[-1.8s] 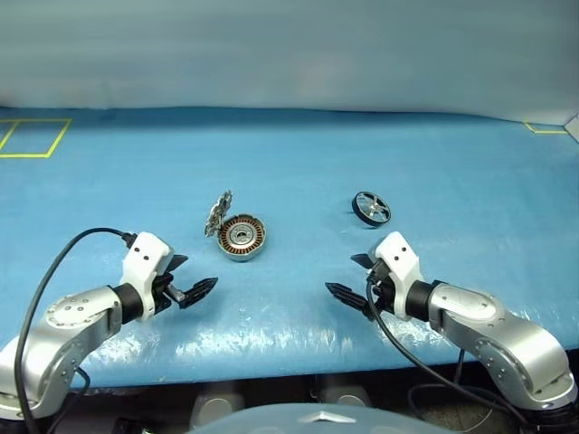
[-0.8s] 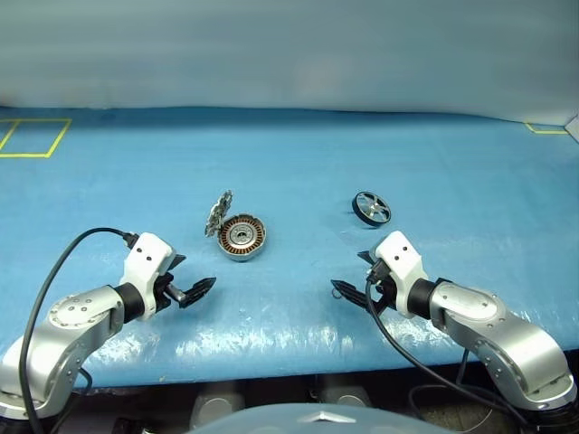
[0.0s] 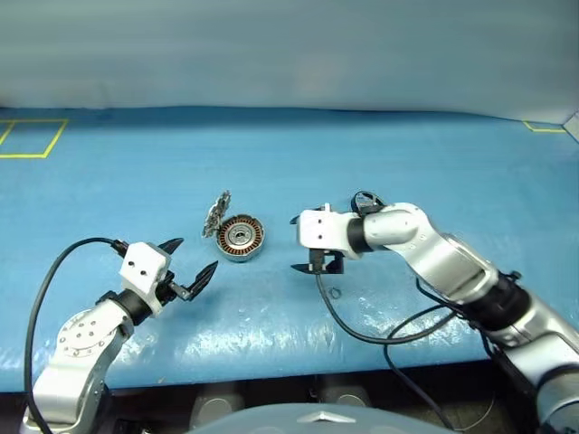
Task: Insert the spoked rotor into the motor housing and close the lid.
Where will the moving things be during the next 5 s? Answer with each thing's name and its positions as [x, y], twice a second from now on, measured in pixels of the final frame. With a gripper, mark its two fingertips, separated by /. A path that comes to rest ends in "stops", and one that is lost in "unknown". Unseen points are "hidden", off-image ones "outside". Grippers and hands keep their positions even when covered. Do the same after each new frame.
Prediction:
motor housing with copper windings: [241, 238] [241, 238] [241, 238] [248, 243] [256, 247] [268, 260] [264, 267] [261, 272] stops
round silver motor lid: [218, 213] [218, 213] [218, 213] [230, 216] [243, 219] [260, 228] [251, 235] [245, 242] stops
small metal washer: [336, 293] [336, 293] [336, 293] [336, 293] [336, 293] [336, 293] [335, 293] [334, 294] [334, 294] [334, 294] [320, 279]
left gripper: [184, 239]/[218, 261] [175, 263]/[213, 280] [185, 265]/[223, 282] [188, 265]/[224, 281] [190, 264]/[226, 281] [194, 262]/[229, 279] [197, 261]/[231, 278] [200, 259]/[234, 278] [210, 261]/[242, 286] [220, 262]/[250, 295] [225, 266]/[254, 299]
right gripper: [290, 266]/[289, 222] [261, 278]/[261, 225] [255, 263]/[246, 220] [258, 267]/[253, 227] [262, 271]/[260, 234] [269, 285]/[271, 248] [260, 291]/[268, 253] [259, 292]/[270, 249] [287, 291]/[306, 261] [316, 289]/[343, 273] [306, 279]/[328, 265]

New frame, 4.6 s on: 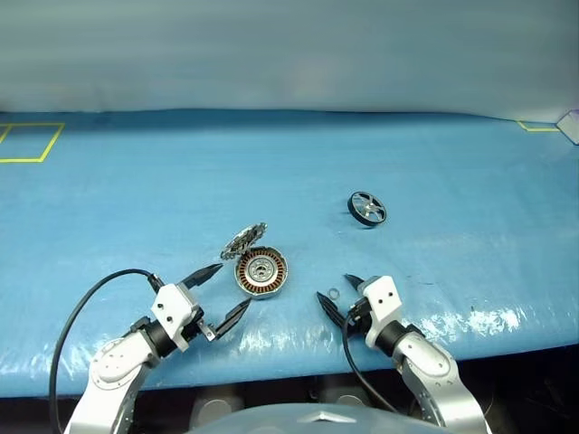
small metal washer: [334, 294] [316, 276] [298, 258] [272, 254] [263, 261] [256, 267] [258, 267] [258, 267] hidden [261, 269] [261, 269]
right gripper: [317, 292]/[344, 275] [304, 276]/[323, 262] [291, 260]/[303, 250] [269, 259]/[275, 248] [260, 265]/[266, 254] [252, 270]/[259, 259] [255, 268]/[260, 261] [254, 265]/[257, 261] [253, 274]/[257, 270] [260, 275]/[264, 270] [259, 269]/[263, 265]

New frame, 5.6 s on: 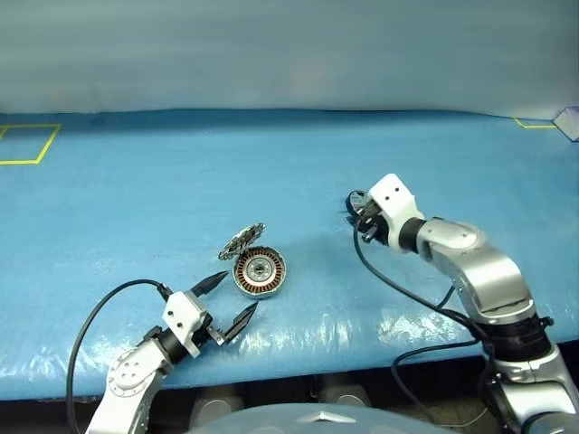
spoked rotor: [365, 208] [365, 208] [364, 209] [362, 210] [361, 211] [357, 210] [360, 210] [324, 238] [277, 271] [265, 265] [263, 262]
right gripper: [346, 219]/[356, 203] [355, 214]/[369, 199] [359, 211]/[372, 197] [357, 213]/[371, 198] [356, 216]/[369, 199] [350, 217]/[365, 199] [351, 216]/[365, 199] [322, 250]/[328, 226] [276, 287]/[280, 258] [261, 282]/[269, 255] [260, 278]/[269, 252]

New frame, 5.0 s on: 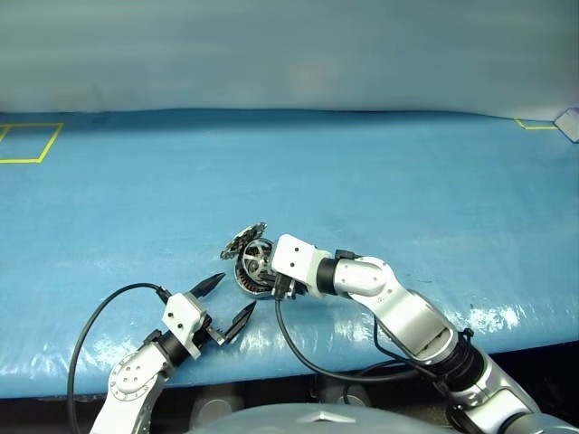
round silver motor lid: [244, 241] [247, 241] [245, 242] [243, 240] [244, 240] [246, 240] [247, 240] [245, 240] [250, 246] [262, 261] [265, 267]
left gripper: [225, 273]/[256, 300] [228, 273]/[259, 301] [229, 274]/[261, 302] [228, 275]/[259, 303] [224, 276]/[255, 303] [198, 238]/[220, 255] [166, 191]/[176, 196] [232, 188]/[233, 192] [252, 222]/[253, 226] [266, 250]/[267, 254] [259, 252]/[261, 256]
right gripper: [260, 278]/[269, 252] [263, 280]/[271, 254] [260, 290]/[270, 246] [271, 259]/[281, 243] [262, 261]/[266, 258] [268, 259]/[272, 256] [278, 255]/[281, 251] [304, 269]/[307, 265] [311, 286]/[314, 282] [300, 292]/[303, 288] [302, 274]/[305, 270]

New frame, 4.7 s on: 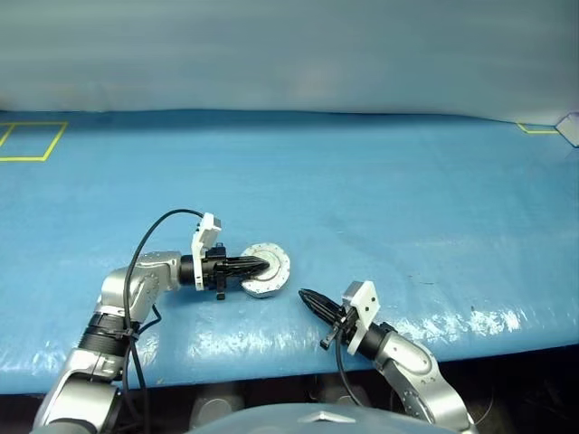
left gripper: [269, 262]/[270, 266] [255, 247]/[256, 251] [243, 253]/[245, 256] [238, 284]/[241, 288] [237, 286]/[240, 289] [233, 288]/[236, 292] [232, 290]/[234, 293] stops
right gripper: [299, 293]/[301, 289] [303, 264]/[306, 261] [284, 253]/[294, 239] [240, 271]/[264, 237] [242, 272]/[258, 247] [243, 269]/[249, 255] [242, 277]/[252, 249] [246, 278]/[257, 248] [249, 278]/[260, 248] [247, 280]/[259, 250] [245, 283]/[257, 252]

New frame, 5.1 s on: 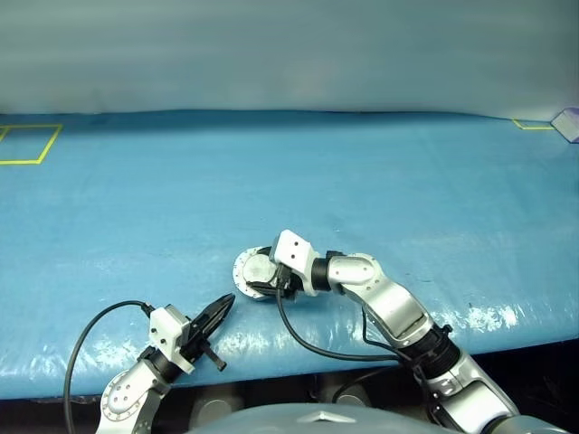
left gripper: [233, 293]/[235, 297] [233, 293]/[236, 296] [234, 293]/[237, 296] [234, 293]/[237, 296] [235, 291]/[238, 294] [234, 290]/[236, 292] [230, 286]/[233, 288] [202, 249]/[206, 251] [223, 251]/[225, 253] [237, 258]/[239, 261] [239, 260]/[241, 264]
right gripper: [245, 283]/[256, 252] [246, 282]/[255, 251] [245, 281]/[254, 249] [246, 281]/[253, 249] [245, 283]/[251, 250] [244, 282]/[250, 250] [245, 282]/[251, 250] [245, 282]/[251, 250] [244, 282]/[250, 250] [245, 282]/[251, 250] [263, 288]/[273, 255]

